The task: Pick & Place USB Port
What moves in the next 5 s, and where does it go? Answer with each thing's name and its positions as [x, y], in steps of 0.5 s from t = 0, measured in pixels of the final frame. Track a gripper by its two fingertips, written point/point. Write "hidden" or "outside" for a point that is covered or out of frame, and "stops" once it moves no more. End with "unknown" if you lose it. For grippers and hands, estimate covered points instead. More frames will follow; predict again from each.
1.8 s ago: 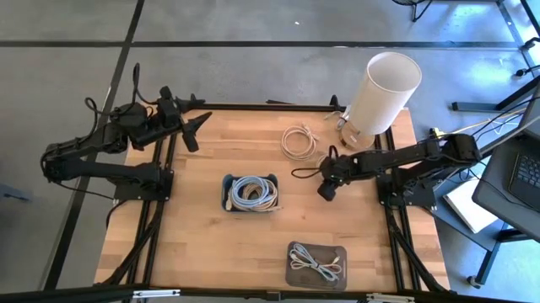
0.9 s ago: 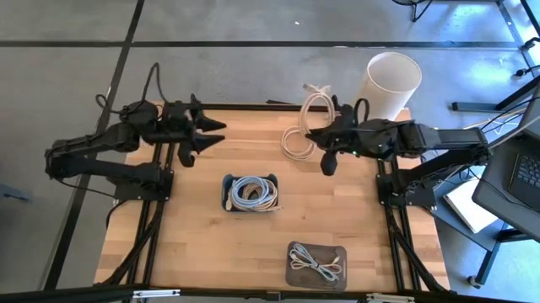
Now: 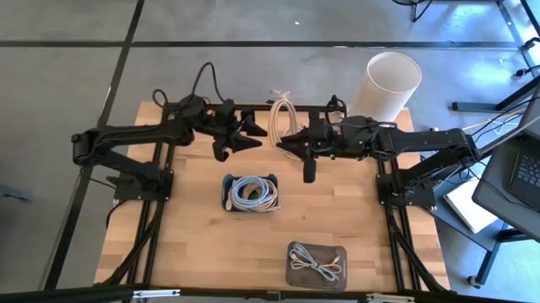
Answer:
coiled white cable: [283, 120] [276, 122] [272, 125] [269, 128] [265, 131] [237, 157] [247, 185] [249, 187] stops
robot's left gripper: [268, 135]/[262, 144] [273, 133]/[265, 142] [273, 136]/[266, 144] [269, 142]/[268, 143] [262, 148]/[261, 149] [237, 174]/[237, 175] [244, 202]/[244, 203] [248, 205]/[248, 206] [249, 204]/[249, 206] [248, 203]/[247, 209] [247, 190]/[245, 198]
robot's right gripper: [277, 143]/[277, 141] [270, 146]/[270, 144] [270, 144]/[270, 142] [269, 145]/[270, 141] [288, 144]/[294, 122] [318, 142]/[327, 124] stops

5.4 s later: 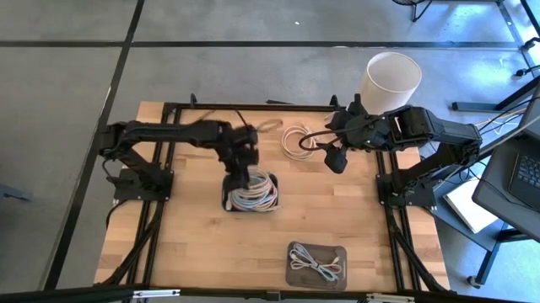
robot's left gripper: [248, 184]/[247, 191] [246, 134]/[244, 142] [235, 113]/[233, 124] [234, 102]/[234, 113] [234, 100]/[235, 111] [235, 101]/[235, 112] [235, 105]/[235, 115] [236, 107]/[235, 117] [236, 110]/[236, 120] [237, 120]/[237, 129] [237, 148]/[236, 155]
robot's right gripper: [317, 144]/[326, 127] [315, 145]/[324, 129] [310, 166]/[317, 152] [306, 161]/[311, 148] [297, 167]/[300, 154] [293, 161]/[295, 147] [295, 165]/[297, 154] [296, 158]/[296, 156] [296, 158]/[296, 158] [304, 165]/[307, 156] [302, 176]/[306, 162]

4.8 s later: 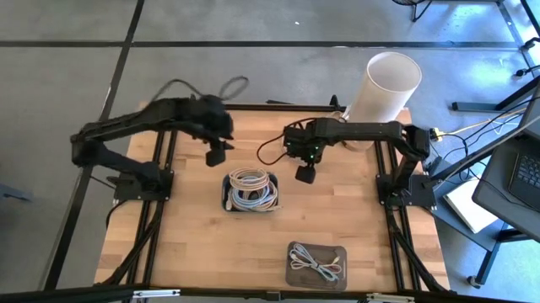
coiled white cable: [249, 179] [249, 179] [249, 179] [249, 179] [248, 176] [246, 172] [243, 170] [242, 175] [242, 182] [243, 188] [243, 188]
robot's left gripper: [233, 139]/[233, 147] [242, 158]/[241, 165] [246, 176]/[244, 180] [246, 184]/[244, 189] [241, 183]/[241, 183] [243, 175]/[243, 175] [234, 172]/[234, 173] [235, 191]/[235, 191] [232, 194]/[232, 194] [235, 197]/[235, 197] [235, 201]/[234, 204]
robot's right gripper: [304, 174]/[309, 161] [308, 168]/[313, 153] [318, 149]/[326, 134] stops

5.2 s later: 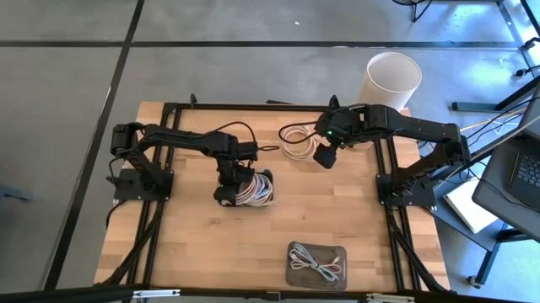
coiled white cable: [299, 142] [299, 142] [299, 142] [299, 142] [299, 142] [299, 142] [299, 142] [299, 142] [297, 143] [300, 138] [304, 128]
robot's left gripper: [236, 200]/[235, 205] [238, 198]/[236, 205] [236, 195]/[234, 203] [235, 189]/[234, 197] [239, 166]/[237, 176] [228, 103]/[230, 117] [211, 93]/[214, 108] stops
robot's right gripper: [318, 149]/[327, 134] [318, 149]/[327, 134] [318, 149]/[327, 134] [318, 149]/[327, 135] [318, 149]/[327, 135] [306, 153]/[314, 139] [295, 163]/[296, 148] [288, 163]/[289, 149] [293, 168]/[294, 157] [292, 161]/[292, 160] [298, 149]/[299, 148]

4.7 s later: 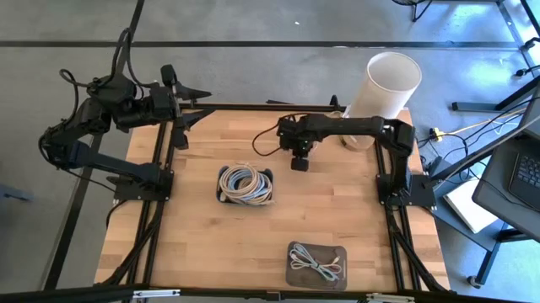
coiled white cable: [301, 134] [305, 124] [301, 116] [295, 115] [289, 117] [283, 118] [277, 121] [269, 126] [242, 152] [242, 175] [243, 180]
robot's left gripper: [212, 95]/[215, 109] [214, 96]/[216, 109] [246, 124]/[246, 133] [279, 137]/[274, 148] [284, 125]/[278, 142] [294, 128]/[287, 143] [287, 142]/[286, 143] [275, 149]/[274, 150] [245, 170]/[244, 171] [243, 188]/[243, 189] [243, 200]/[243, 201]
robot's right gripper: [296, 156]/[296, 155] [302, 143]/[302, 142] [297, 137]/[297, 136] [294, 141]/[294, 140] [288, 142]/[289, 141] [281, 145]/[281, 144] [282, 147]/[283, 141] [309, 146]/[314, 128] [316, 143]/[322, 127] stops

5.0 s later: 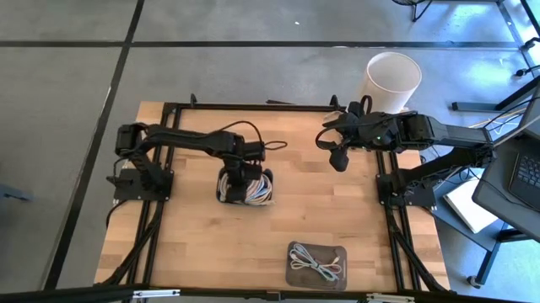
robot's left gripper: [243, 200]/[243, 201] [244, 201]/[244, 201] [245, 198]/[245, 200] [244, 197]/[244, 203] [243, 195]/[243, 204] [245, 187]/[244, 198] [239, 182]/[239, 193] [242, 169]/[243, 180] [238, 140]/[238, 150] [239, 122]/[239, 122] [218, 117]/[218, 117]
robot's right gripper: [316, 141]/[323, 126] [316, 141]/[323, 126] [316, 142]/[323, 126] [316, 144]/[322, 128] [316, 144]/[322, 128] [316, 144]/[322, 129] [316, 145]/[322, 129] [316, 145]/[322, 129] [317, 145]/[323, 130] [313, 141]/[319, 125] [330, 128]/[330, 126]

